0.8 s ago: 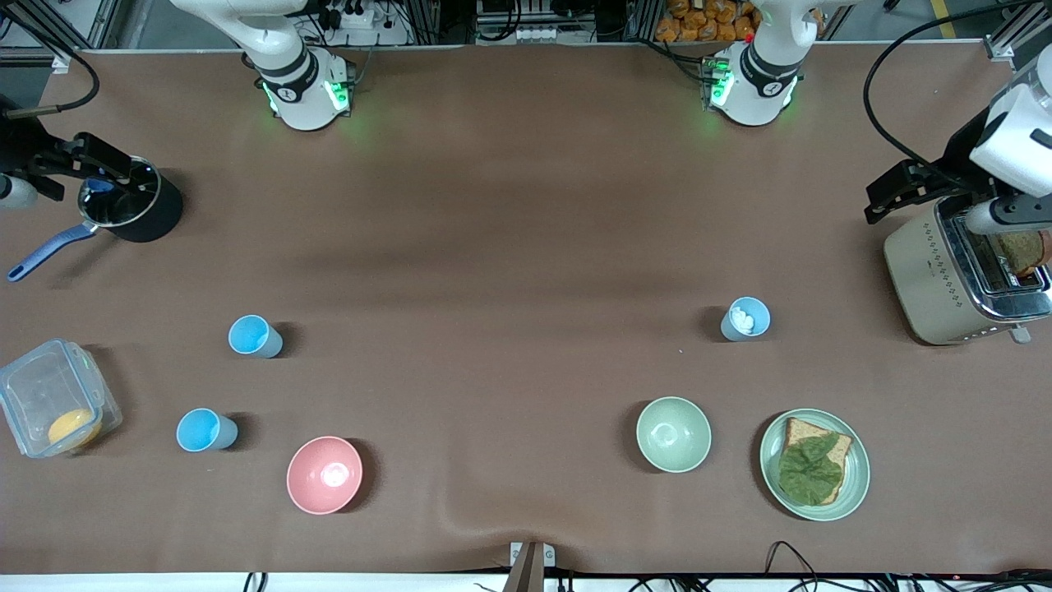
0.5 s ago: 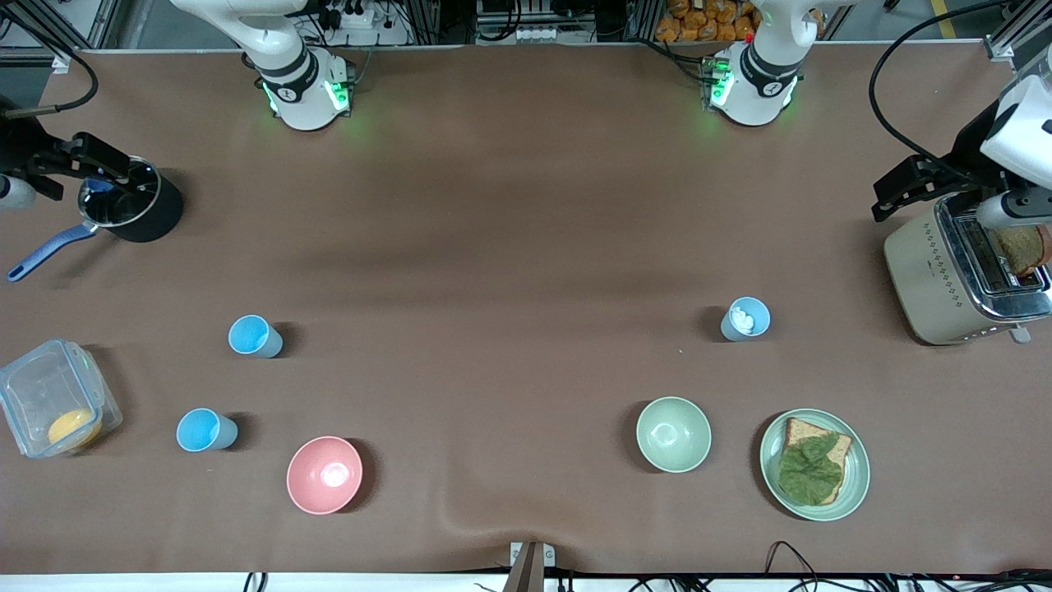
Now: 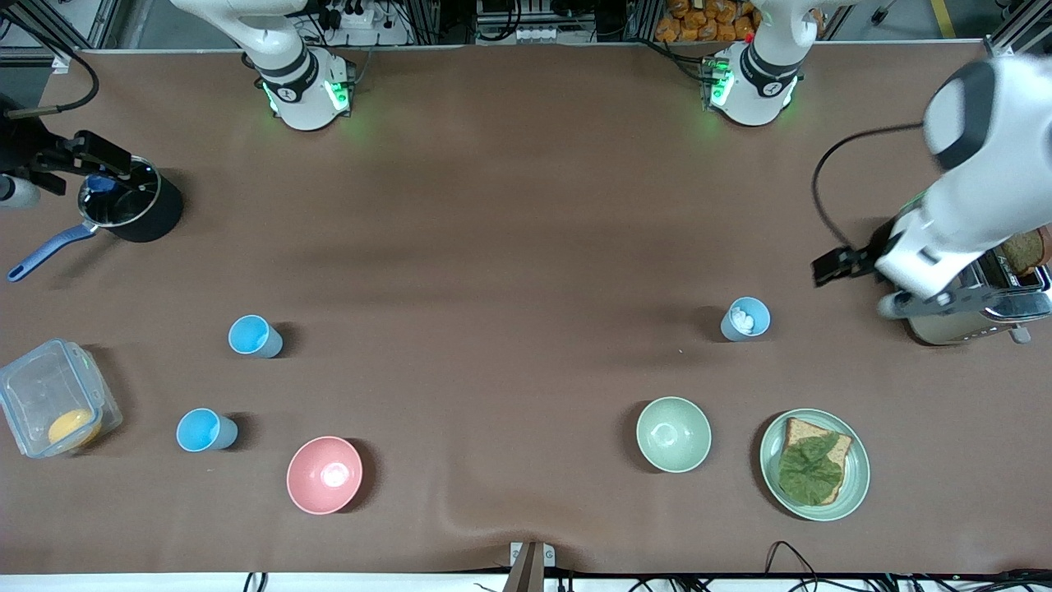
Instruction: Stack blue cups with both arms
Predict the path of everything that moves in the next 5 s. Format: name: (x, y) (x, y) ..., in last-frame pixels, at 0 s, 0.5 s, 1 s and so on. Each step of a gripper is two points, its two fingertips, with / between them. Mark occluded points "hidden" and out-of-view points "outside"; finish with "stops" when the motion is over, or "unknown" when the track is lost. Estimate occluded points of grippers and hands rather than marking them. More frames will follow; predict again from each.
empty blue cup: (255, 335) (255, 335) (255, 335) (255, 335) (254, 328) (253, 320) (284, 307) (391, 291) (468, 278) (489, 275) (506, 274)
blue cup with white contents: (745, 319) (745, 319) (745, 319) (745, 319) (655, 305) (557, 291) (505, 283) stops
robot's left gripper: (819, 282)/(875, 277) (780, 313)/(827, 308) (757, 320)/(797, 317) (750, 318)/(769, 316) (648, 299)/(650, 299) (532, 270)/(534, 270) (508, 278)/(526, 274) (596, 263)/(652, 251) (775, 263)/(839, 256) (823, 240)/(890, 234) (821, 233)/(887, 227)
robot's right gripper: (68, 189)/(136, 184) (97, 255)/(156, 253) (168, 331)/(215, 330) (199, 332)/(243, 330) (219, 340)/(255, 338) (238, 329)/(241, 329) (267, 307)/(269, 307) (375, 287)/(376, 288) (452, 274)/(453, 274) (480, 269)/(481, 270) (487, 266)/(491, 267)

